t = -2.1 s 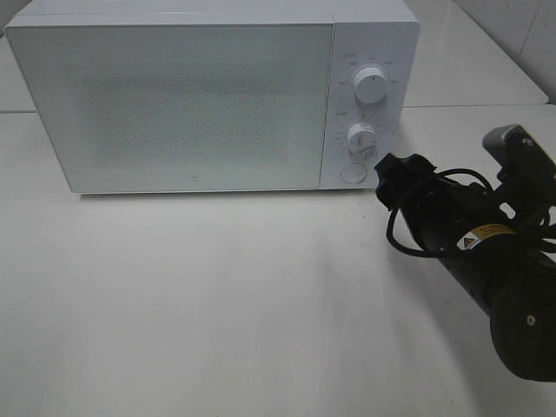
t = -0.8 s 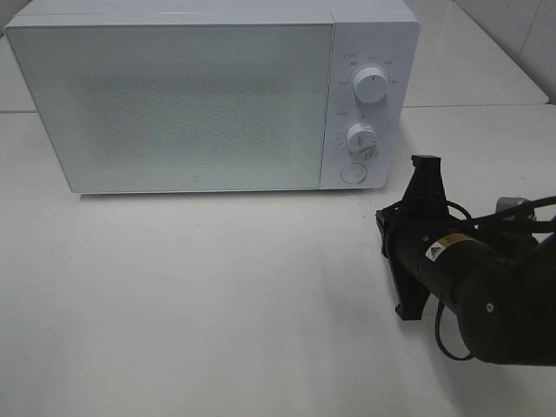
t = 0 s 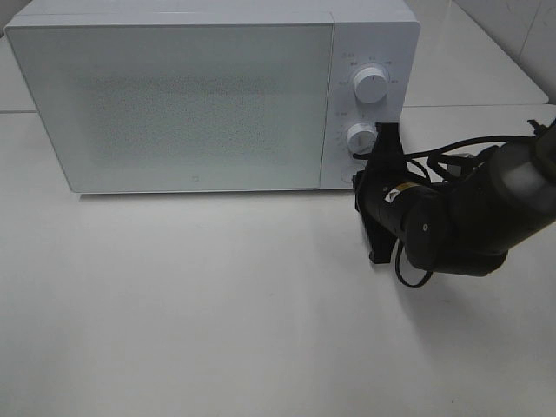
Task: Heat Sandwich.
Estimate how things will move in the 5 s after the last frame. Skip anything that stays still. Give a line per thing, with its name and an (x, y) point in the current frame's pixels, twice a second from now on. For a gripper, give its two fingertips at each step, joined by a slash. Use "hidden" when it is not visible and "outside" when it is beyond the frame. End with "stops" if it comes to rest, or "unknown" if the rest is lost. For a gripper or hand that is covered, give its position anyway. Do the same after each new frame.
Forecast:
white microwave door: (185, 108) (185, 108) (185, 108) (181, 118) (148, 156) (118, 184) (104, 193) (89, 202) stops
right gripper: (357, 177)/(357, 183) (352, 173)/(352, 179) (352, 172)/(352, 178) (351, 171)/(351, 177) (350, 170)/(350, 176) (351, 168)/(351, 175) (353, 165)/(353, 172) (354, 162)/(355, 169) (353, 181)/(355, 187) (342, 185)/(353, 205) (316, 168)/(348, 226)

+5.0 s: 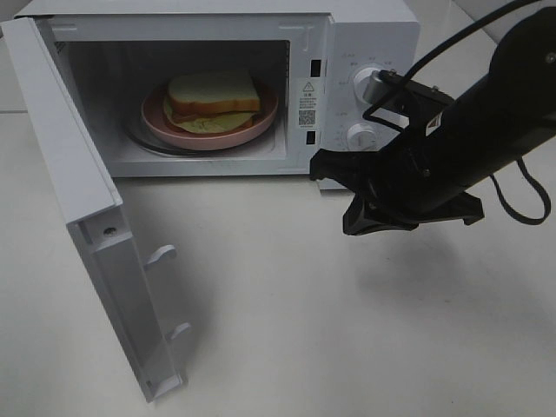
right gripper: (314, 167)/(347, 228) (363, 225)/(398, 238) (393, 254)/(420, 245) (403, 275)/(426, 256) (395, 257)/(416, 236) (350, 223)/(370, 201) (292, 192)/(311, 170) (252, 176)/(269, 151) (228, 172)/(242, 140) (226, 162)/(235, 130) (227, 157)/(233, 130)

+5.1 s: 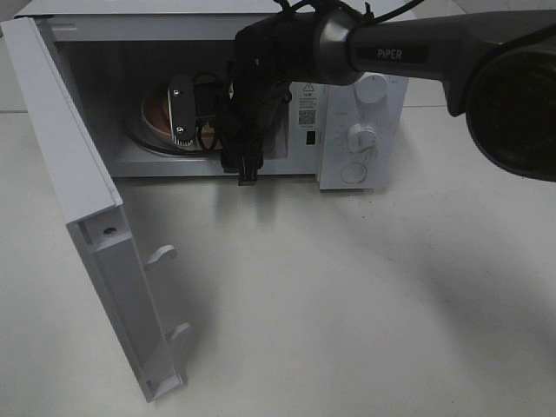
pink plate with sandwich: (209, 111) (215, 106) (215, 109) (212, 119) (205, 122) (201, 130) (216, 137) (246, 148) (296, 162) (361, 190) (457, 228)
right gripper: (228, 156)/(233, 130) (228, 143)/(230, 136) (233, 148)/(235, 141) (242, 155)/(244, 149) (248, 156)/(252, 150) (255, 163)/(259, 157) (276, 170)/(280, 164) (316, 181)/(321, 175) (382, 201)/(387, 194) (439, 257)/(435, 248) (508, 328)/(499, 309)

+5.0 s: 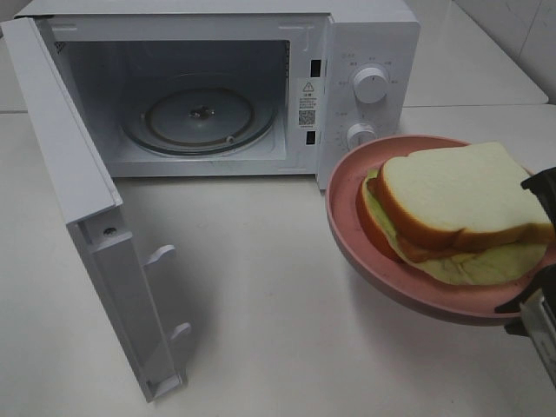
pink plate with sandwich: (457, 228) (530, 220) (554, 211) (554, 214) (554, 219) (554, 227) (554, 236) (554, 250) (554, 264) stops
right gripper: (508, 328)/(499, 309) (554, 309)/(554, 295) outside (554, 272)/(554, 262) (554, 264)/(554, 255) (554, 262)/(554, 253) (554, 263)/(554, 255) (548, 274)/(551, 265) (529, 289)/(534, 280) (526, 291)/(542, 277) (510, 288)/(546, 262)

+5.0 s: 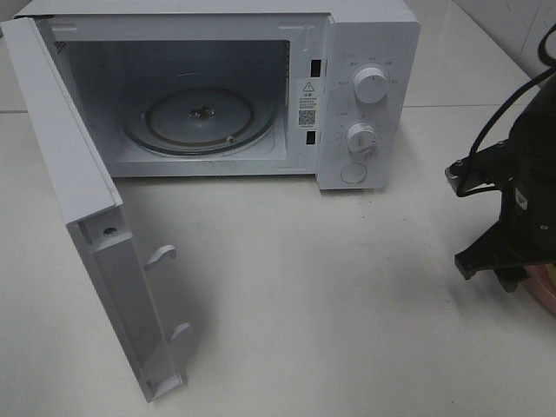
right gripper: (510, 288)/(546, 262) (500, 265)/(548, 248) (521, 251)/(552, 236) (554, 243)/(554, 228) outside outside outside outside outside outside outside

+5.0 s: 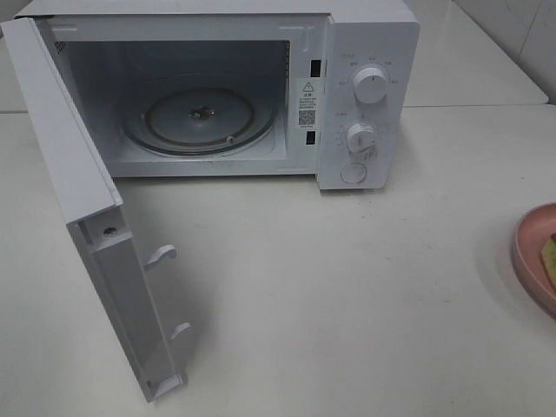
white microwave door: (89, 202) (89, 202) (89, 202) (89, 202) (103, 193) (116, 185) (158, 156) (182, 115) (183, 112) (184, 108) (185, 108)
left gripper: outside outside outside outside outside outside (96, 118)/(101, 126) (174, 93)/(178, 100) (244, 71)/(248, 77) (289, 65)/(293, 71) (302, 67)/(307, 72)

